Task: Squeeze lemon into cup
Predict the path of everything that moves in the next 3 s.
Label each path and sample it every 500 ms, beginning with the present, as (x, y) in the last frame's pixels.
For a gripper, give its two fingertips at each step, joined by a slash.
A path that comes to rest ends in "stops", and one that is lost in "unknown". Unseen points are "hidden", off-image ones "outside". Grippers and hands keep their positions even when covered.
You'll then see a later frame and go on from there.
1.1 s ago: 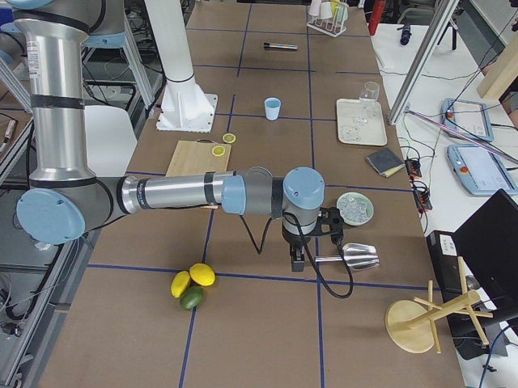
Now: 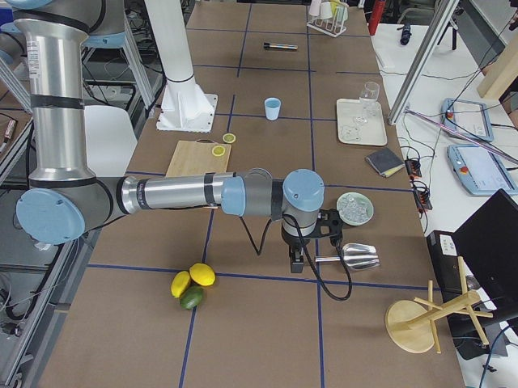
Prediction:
robot's right gripper: (292, 237)/(294, 267) (283, 245)/(283, 274) (279, 248)/(277, 278) (283, 248)/(282, 278) stops

